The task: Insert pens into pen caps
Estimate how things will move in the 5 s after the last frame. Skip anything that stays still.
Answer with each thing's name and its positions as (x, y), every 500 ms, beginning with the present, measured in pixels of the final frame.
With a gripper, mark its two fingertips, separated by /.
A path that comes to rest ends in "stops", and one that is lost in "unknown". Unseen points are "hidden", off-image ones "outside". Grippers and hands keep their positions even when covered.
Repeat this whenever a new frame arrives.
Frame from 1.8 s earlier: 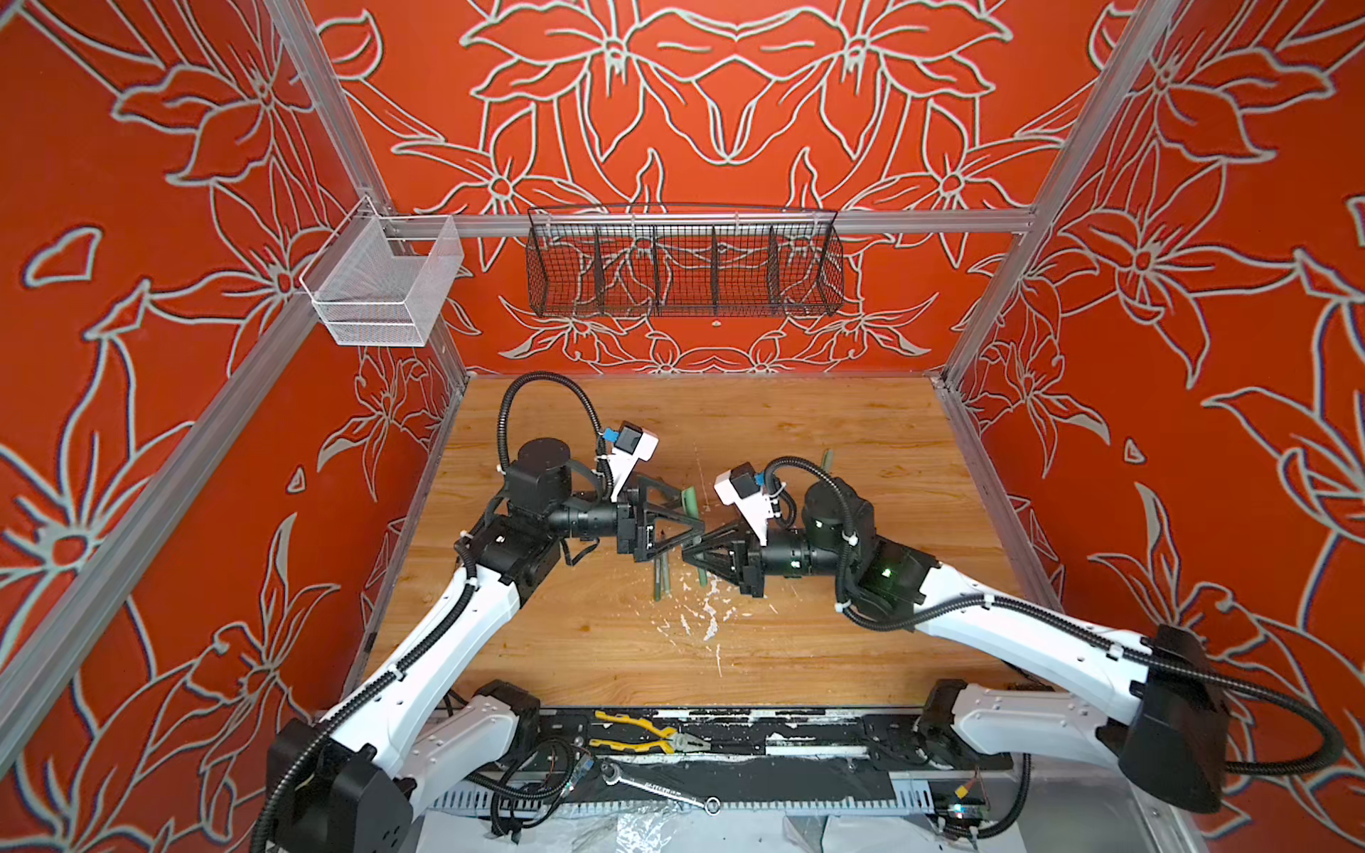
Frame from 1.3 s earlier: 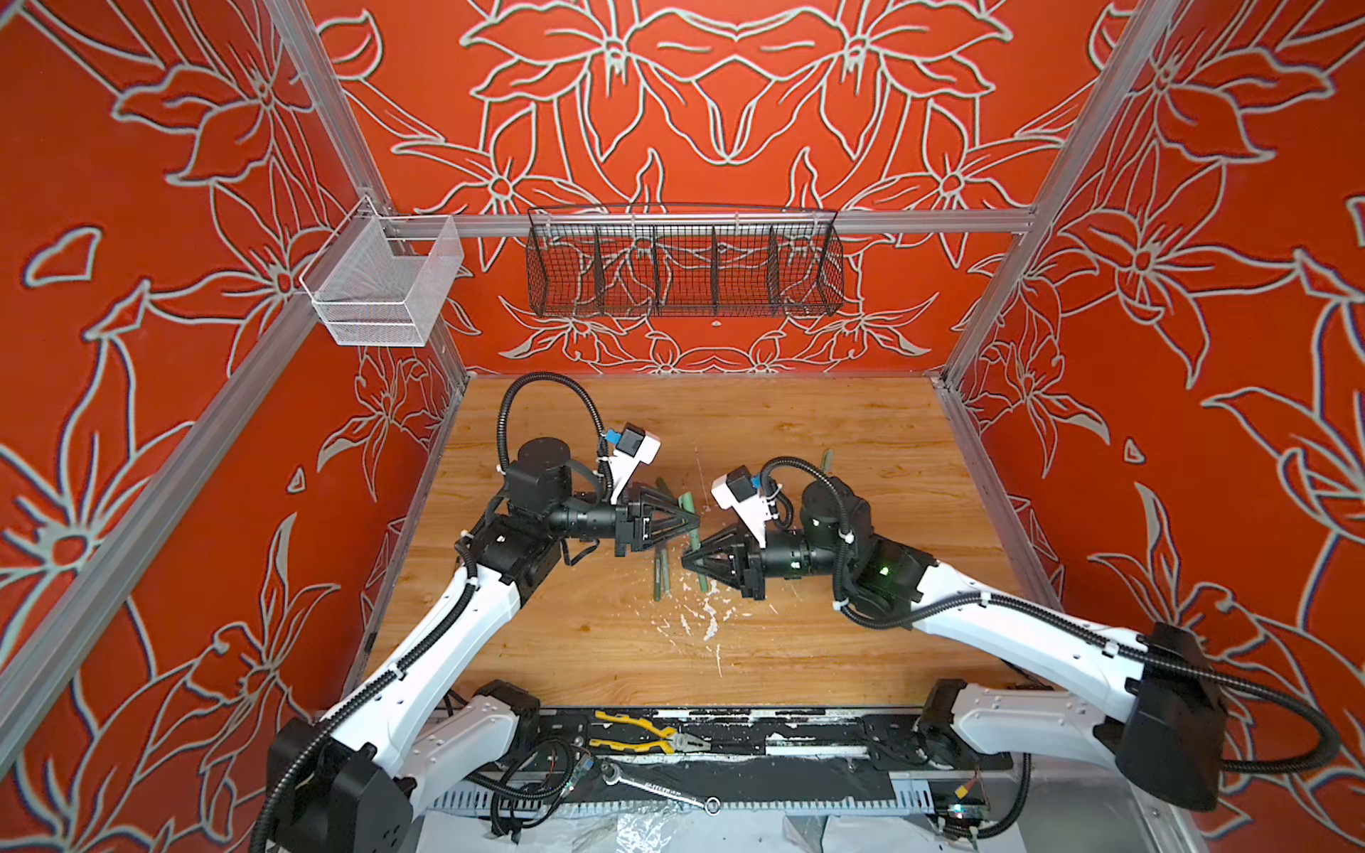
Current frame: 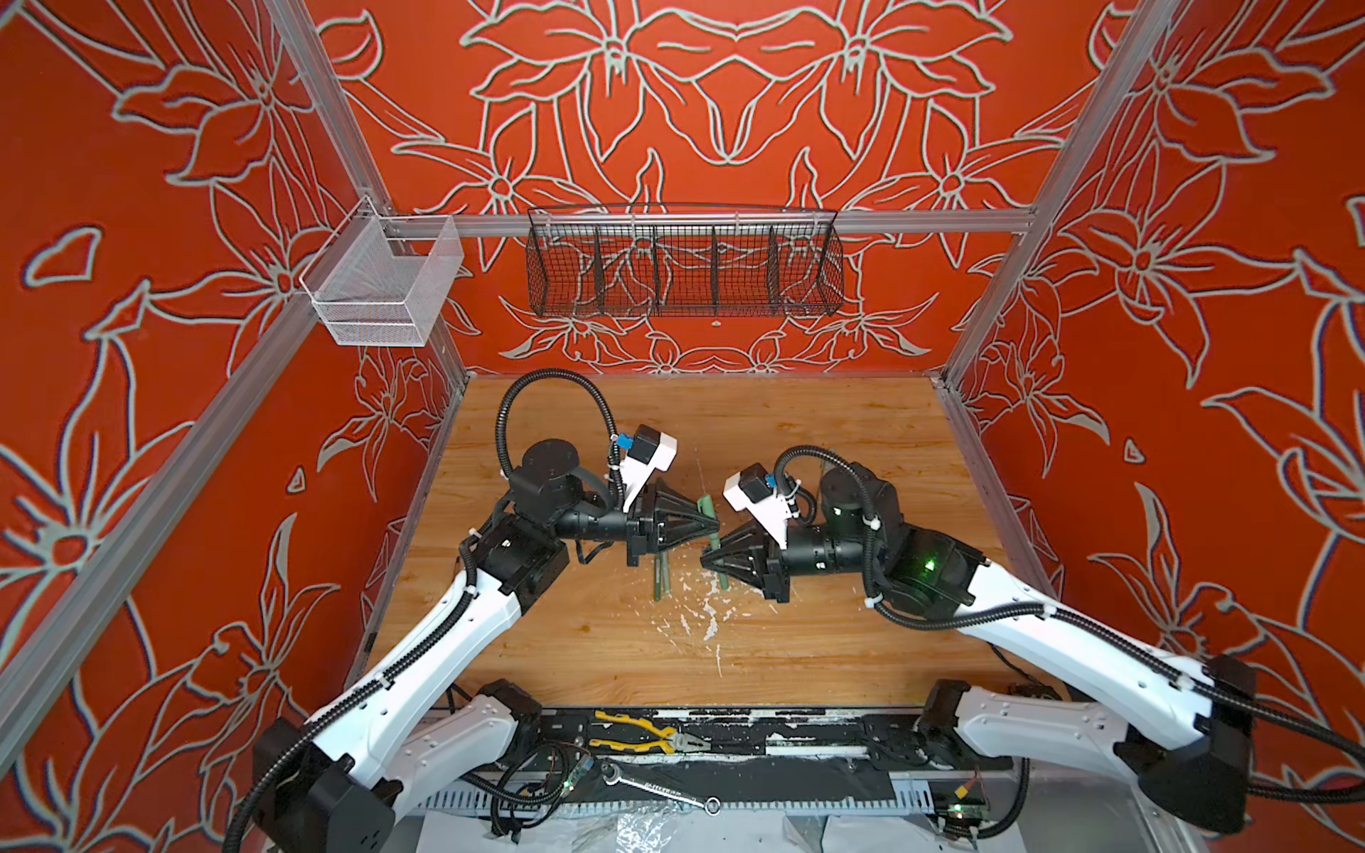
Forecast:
light green pen: (717, 552) (717, 541) (719, 533) (721, 528) (733, 487) (783, 483) (833, 479) stops
light green pen cap: (706, 512) (708, 501) (710, 495) (715, 489) (723, 446) hidden hidden hidden hidden (840, 458) (840, 458)
left gripper: (717, 520)/(717, 527) (721, 511)/(721, 518) (723, 505)/(723, 512) (724, 504)/(725, 513) (707, 518)/(715, 551) (681, 517)/(696, 558) (656, 516)/(678, 564) (651, 512)/(674, 559) (641, 512)/(654, 561) (619, 519)/(605, 577) (603, 518)/(589, 579)
right gripper: (700, 557)/(700, 563) (700, 545)/(700, 552) (702, 539)/(702, 546) (706, 534)/(706, 540) (717, 489)/(718, 495) (770, 481)/(775, 487) (823, 473)/(833, 479) (828, 471)/(842, 479) (785, 495)/(802, 505) (691, 553)/(706, 569) (660, 576)/(674, 590)

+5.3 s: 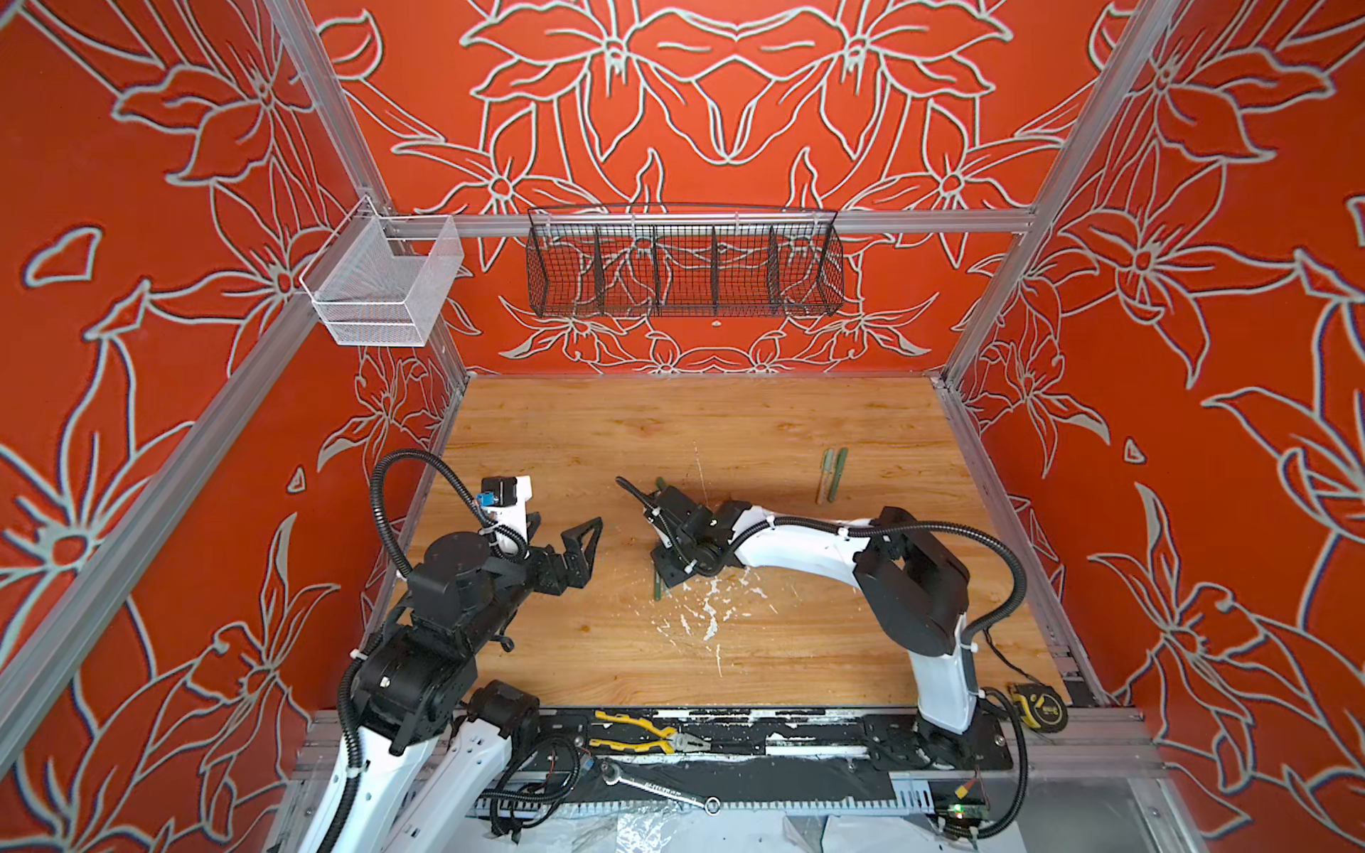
grey-blue pen: (665, 565) (665, 565) (681, 548) (694, 533) (703, 524) stops
left gripper: (601, 518)/(589, 578) (601, 518)/(589, 578) (601, 518)/(589, 578) (601, 517)/(589, 578) (603, 516)/(589, 577) (605, 516)/(591, 576) (607, 515)/(592, 575) (608, 514)/(593, 574) (625, 518)/(608, 570) (636, 519)/(616, 568) (637, 519)/(616, 569)
right gripper: (657, 574)/(670, 586) (661, 576)/(672, 586) (686, 561)/(696, 571) (714, 525)/(725, 537) (725, 504)/(737, 517) (722, 502)/(734, 514) (724, 506)/(737, 519) (727, 512)/(740, 525) (733, 509)/(745, 522) (730, 508)/(743, 520) (719, 509)/(732, 521)

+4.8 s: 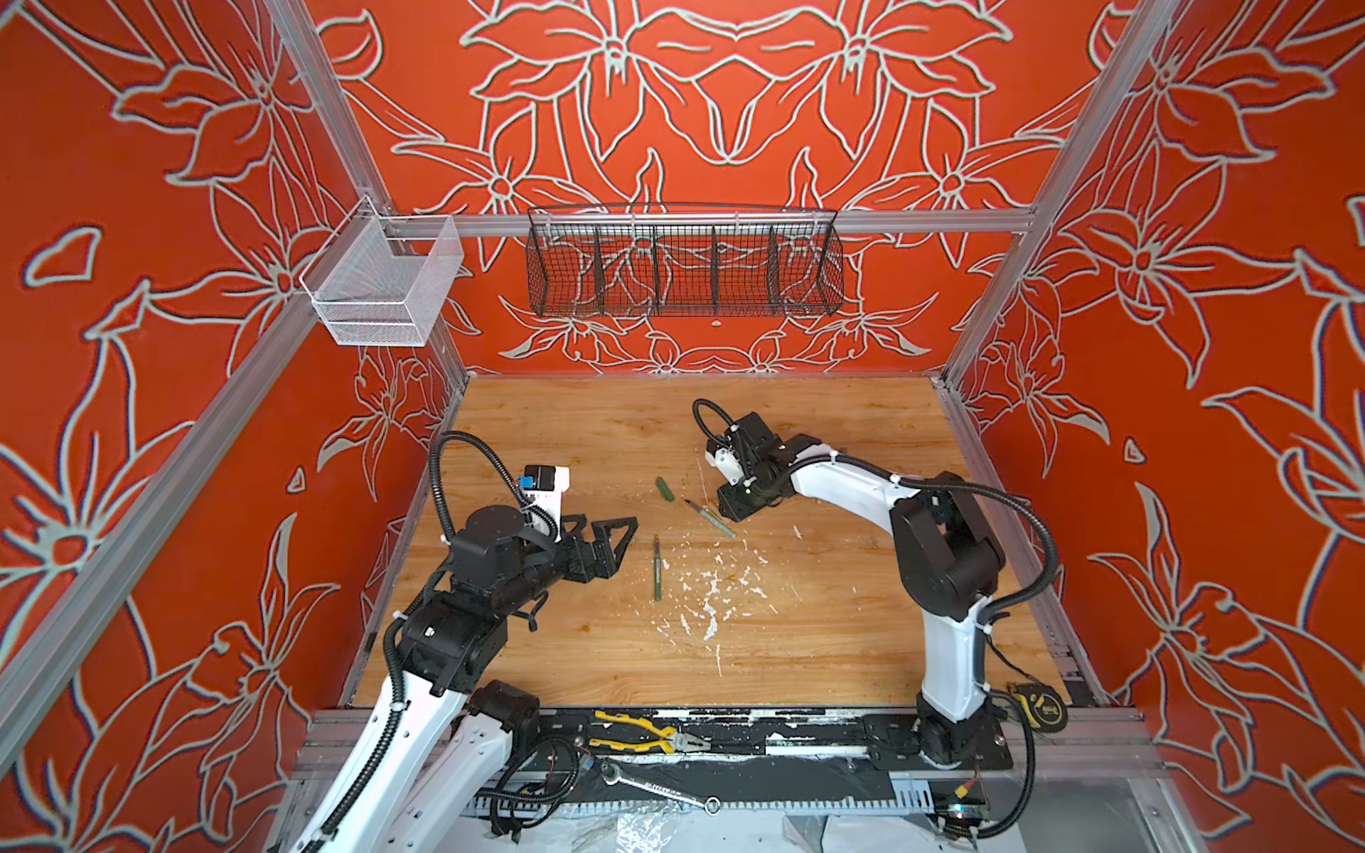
tan pen cap: (719, 512) hidden hidden hidden (738, 552) hidden hidden hidden hidden (747, 595) hidden
right gripper: (721, 508)/(734, 520) (717, 510)/(730, 523) (717, 513)/(730, 525) (728, 529)/(739, 540) (732, 571)/(742, 580) (719, 616)/(729, 627) (733, 616)/(747, 629) (736, 605)/(750, 619) (738, 591)/(753, 606) (741, 583)/(756, 599) (729, 603)/(744, 618)

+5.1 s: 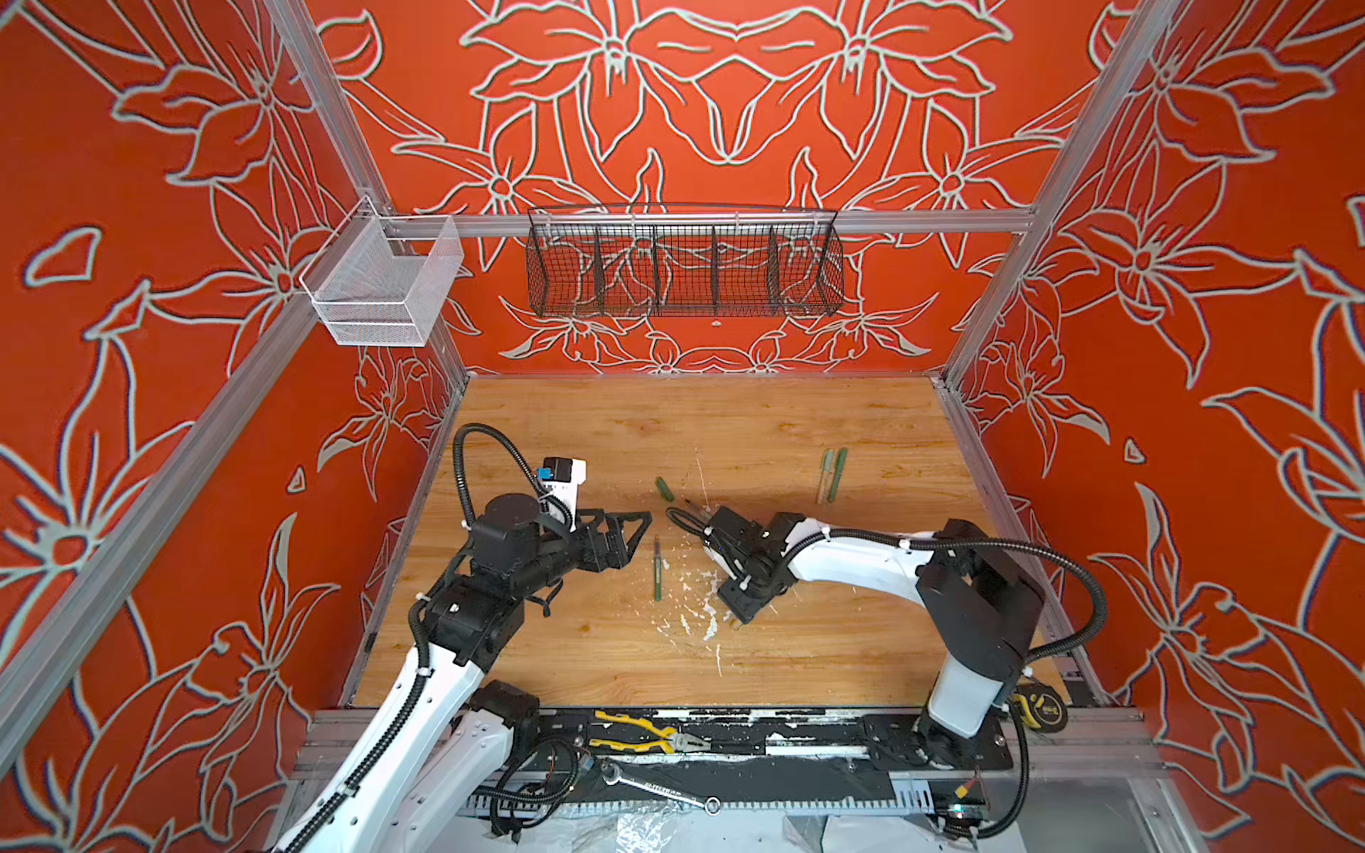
tan pen cap: hidden hidden hidden hidden hidden hidden hidden (708, 572) (707, 570) (703, 567) (665, 533)
left gripper: (651, 514)/(627, 559) (652, 512)/(629, 559) (652, 512)/(629, 559) (651, 512)/(628, 559) (651, 512)/(627, 559) (653, 514)/(627, 561) (659, 535)/(636, 574) (688, 546)/(663, 580) (706, 550)/(688, 573) (713, 548)/(702, 562) (682, 520)/(673, 532)
right gripper: (727, 608)/(742, 623) (729, 612)/(744, 627) (727, 620)/(740, 635) (726, 631)/(739, 645) (725, 635)/(738, 648) (732, 635)/(744, 648) (744, 631)/(755, 644) (720, 601)/(728, 610) (709, 587)/(715, 596) (703, 583)/(711, 593) (711, 571)/(722, 586)

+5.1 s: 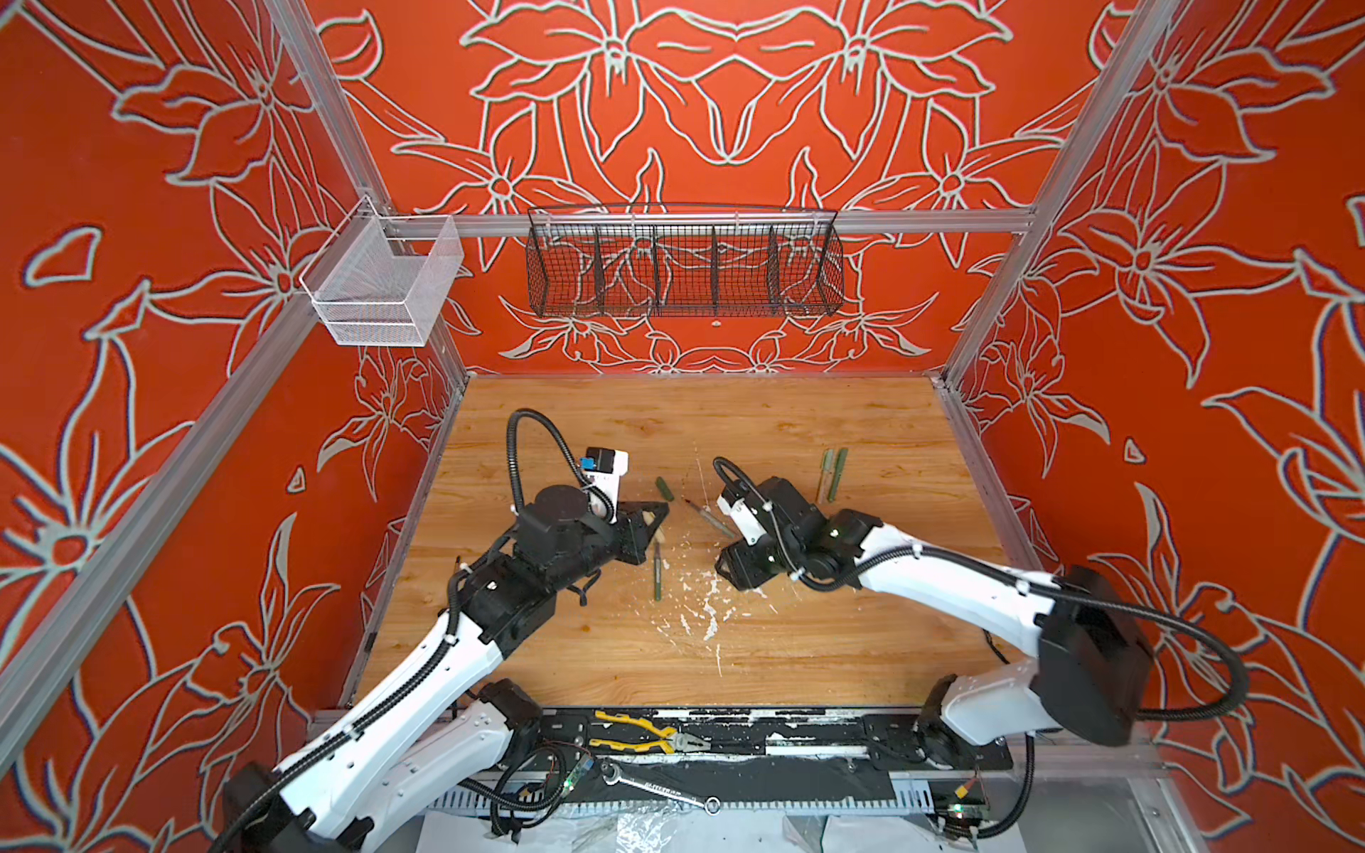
grey-blue pen: (710, 518) (710, 518) (710, 518) (710, 518) (710, 525) (727, 559) (710, 597) (702, 586) stops
tan pen cap: (648, 518) hidden hidden hidden hidden (648, 516) (674, 522) (676, 544) stops
left gripper: (668, 508)/(659, 520) (623, 535)/(616, 548) (623, 537)/(614, 550) (621, 537)/(614, 550) (644, 533)/(638, 544) (670, 505)/(663, 516) (691, 503)/(687, 512) (695, 527)/(693, 535) stops
right gripper: (717, 565)/(729, 582) (706, 535)/(721, 550) (708, 529)/(723, 544) (706, 518)/(718, 528) (708, 525)/(717, 533) (725, 559)/(729, 565) (710, 606)/(712, 612) (700, 593)/(702, 599) stops

